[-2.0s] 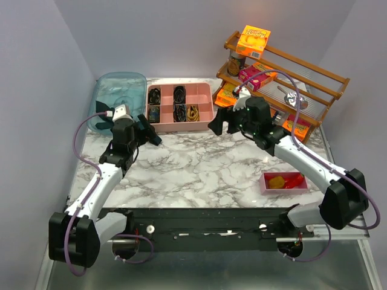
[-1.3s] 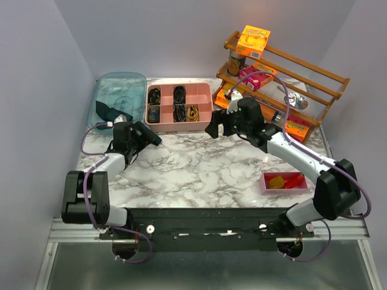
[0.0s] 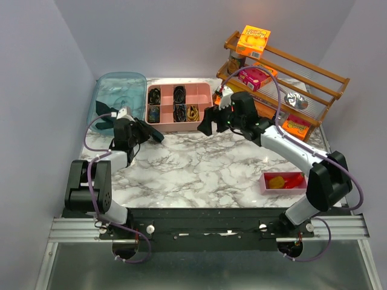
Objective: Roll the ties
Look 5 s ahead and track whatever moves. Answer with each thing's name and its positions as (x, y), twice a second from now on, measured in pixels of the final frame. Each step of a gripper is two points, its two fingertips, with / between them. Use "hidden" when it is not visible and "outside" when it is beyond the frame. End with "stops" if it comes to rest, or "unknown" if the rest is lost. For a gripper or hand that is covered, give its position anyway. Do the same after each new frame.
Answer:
dark green tie: (126, 123) (128, 123) (132, 124) (134, 126) (136, 128) (137, 129) (135, 127) (142, 116) stops
robot's left gripper: (149, 130)/(152, 129) (157, 129)/(157, 129) (163, 132)/(164, 132) (161, 144)/(161, 144) (162, 141)/(162, 141) (163, 139)/(163, 139) (160, 133)/(165, 133) (150, 117)/(161, 116) (159, 114)/(167, 112) (172, 103)/(178, 102) (176, 102)/(176, 102)
robot's right gripper: (198, 128)/(213, 121) (188, 125)/(201, 117) (177, 126)/(187, 119) (165, 144)/(169, 139) (163, 149)/(165, 144) (164, 151)/(166, 146) (164, 147)/(164, 147) (170, 104)/(170, 104) (168, 98)/(168, 98) stops

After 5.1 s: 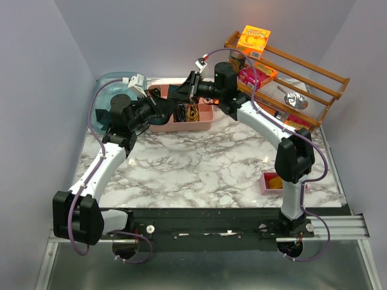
dark green tie: (141, 115) (144, 118) (133, 112) (134, 120) (133, 129) (137, 132) (143, 139) (159, 136) (176, 132) (194, 136) (213, 148)
robot's left gripper: (176, 101)/(176, 101) (172, 100)/(172, 100) (156, 91)/(156, 91) (154, 123)/(154, 123) (156, 147)/(156, 147) (160, 152)/(160, 152) (161, 157)/(161, 157) (157, 168)/(157, 168) (161, 155)/(161, 155) (183, 116)/(183, 116) (192, 121)/(192, 121)
robot's right gripper: (168, 97)/(169, 99) (168, 95)/(172, 102) (177, 107)/(183, 111) (161, 118)/(169, 123) (143, 131)/(153, 136) (134, 140)/(144, 147) (129, 145)/(138, 153) (131, 148)/(131, 148) (166, 119)/(166, 119) (206, 120)/(206, 120) (238, 130)/(238, 130)

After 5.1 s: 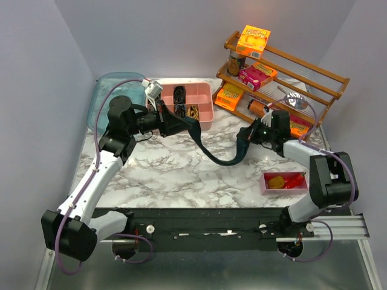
dark green tie: (218, 151) (210, 166) (209, 159) (205, 155) (199, 157) (195, 160) (193, 162) (192, 163) (193, 162) (194, 162) (197, 164)
robot's left gripper: (192, 124)/(192, 124) (184, 141)/(184, 141) (176, 146)/(176, 146) (168, 153)/(168, 153) (158, 168)/(158, 168) (147, 184)/(147, 184) (121, 180)/(142, 175) (143, 175)/(156, 171) (161, 185)/(168, 183) (162, 184)/(170, 181) (152, 177)/(161, 175)
robot's right gripper: (238, 135)/(238, 135) (234, 151)/(240, 155) (233, 145)/(245, 152) (235, 146)/(248, 151) (210, 153)/(224, 152) (195, 156)/(209, 152) (188, 158)/(201, 150) (176, 167)/(188, 154) (188, 156)/(202, 145) (200, 153)/(215, 145) (203, 160)/(219, 153)

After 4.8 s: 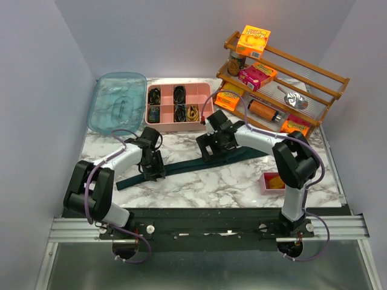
dark green tie: (197, 164) (198, 164) (203, 164) (203, 164) (203, 164) (203, 164) (206, 163) (206, 163) (206, 163) (204, 163) (209, 163)
robot's left gripper: (156, 180)/(164, 177) (150, 175)/(160, 173) (162, 160)/(173, 159) (173, 157)/(183, 156) (174, 158)/(184, 157) (175, 158)/(185, 157) (178, 158)/(189, 158) (179, 158)/(190, 158) (180, 155)/(190, 155) (174, 142)/(189, 139) (160, 133)/(173, 126)
robot's right gripper: (203, 160)/(219, 152) (206, 160)/(223, 154) (239, 143)/(258, 146) (260, 144)/(276, 152) (257, 148)/(266, 153) (262, 147)/(262, 147) (268, 155)/(268, 155) (268, 156)/(272, 158) (260, 146)/(278, 153) (220, 152)/(221, 152) (215, 161)/(215, 161)

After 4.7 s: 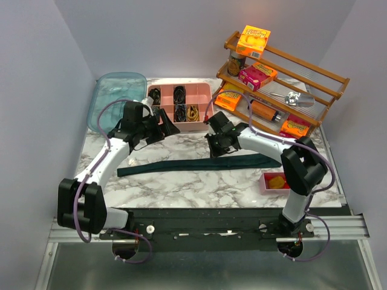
dark green tie: (204, 164) (213, 163) (222, 163) (225, 164) (227, 164) (228, 165) stops
robot's left gripper: (165, 137)/(179, 131) (157, 136)/(169, 127) (150, 140)/(163, 130) (139, 149)/(152, 138) (135, 160)/(147, 148) (137, 166)/(147, 155) (139, 166)/(148, 157) (139, 165)/(147, 159) (142, 168)/(148, 163) stops
robot's right gripper: (212, 156)/(212, 156) (218, 161)/(218, 161) (233, 160)/(233, 160) (238, 162)/(238, 162) (213, 158)/(213, 158) (205, 168)/(205, 168) (209, 169)/(209, 169) (196, 155)/(196, 155) (175, 156)/(175, 156) (158, 163)/(158, 163) (158, 167)/(158, 167)

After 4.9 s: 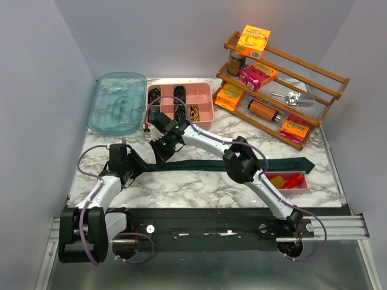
dark green tie: (230, 166) (231, 166) (232, 166) (232, 166) (233, 166) (233, 166) (236, 166) (237, 166) stops
robot's left gripper: (144, 169)/(149, 165) (151, 165)/(151, 165) (152, 160)/(152, 160) (155, 159)/(155, 159) (157, 159)/(157, 159) (160, 159)/(160, 159) (159, 155)/(159, 155) (163, 155)/(163, 155) (170, 160)/(170, 160) (172, 161)/(175, 160) (175, 160)/(175, 160)
robot's right gripper: (158, 167)/(158, 167) (158, 167)/(158, 167) (158, 167)/(158, 167) (158, 167)/(158, 167) (159, 167)/(159, 167) (160, 167)/(160, 167) (165, 160)/(165, 160) (180, 158)/(180, 158) (184, 159)/(184, 159) stops

